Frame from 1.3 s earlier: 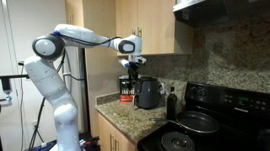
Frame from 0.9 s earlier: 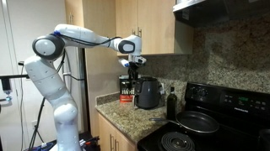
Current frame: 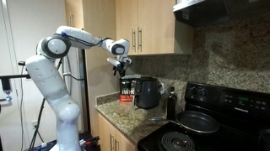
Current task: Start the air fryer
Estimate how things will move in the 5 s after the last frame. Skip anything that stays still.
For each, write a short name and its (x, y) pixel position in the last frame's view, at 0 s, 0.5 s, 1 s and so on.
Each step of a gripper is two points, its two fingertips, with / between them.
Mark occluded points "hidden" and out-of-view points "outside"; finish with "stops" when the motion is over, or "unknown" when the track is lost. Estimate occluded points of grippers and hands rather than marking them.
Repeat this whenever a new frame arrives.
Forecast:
gripper: (120, 80)/(115, 76) (122, 86)/(117, 82) (128, 93)/(122, 89) (131, 92)/(125, 88) (132, 91)/(127, 88) (135, 92)/(129, 89) (135, 92)/(129, 89) (135, 92)/(129, 89) (135, 88)/(129, 85) (134, 84)/(128, 80) (133, 91)/(128, 87)

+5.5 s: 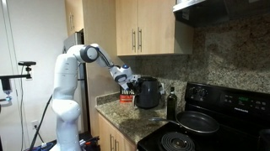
gripper: (134, 92)/(130, 88) (135, 92)/(130, 87) (135, 88)/(130, 84) (135, 91)/(130, 86) (136, 91)/(131, 87) (135, 91)/(130, 87) (131, 82)/(126, 78) (132, 85)/(127, 80) (133, 86)/(129, 81) (135, 86)/(130, 81) (135, 87)/(131, 82)

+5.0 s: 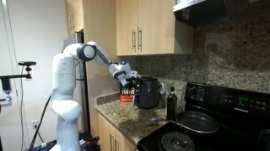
gripper: (135, 87)/(131, 82) (135, 88)/(131, 83) (136, 87)/(132, 83) (136, 87)/(132, 83) (131, 85)/(127, 81) (130, 85)/(127, 81) (134, 90)/(131, 87) (136, 92)/(133, 88) (140, 98)/(136, 95) (139, 96)/(136, 92) (139, 95)/(136, 91)

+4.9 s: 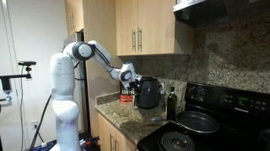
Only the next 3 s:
gripper: (139, 95)/(136, 91) (140, 95)/(136, 91) (141, 95)/(137, 91) (141, 95)/(137, 91) (141, 95)/(137, 92) (134, 92)/(131, 89) (129, 83)/(126, 81)

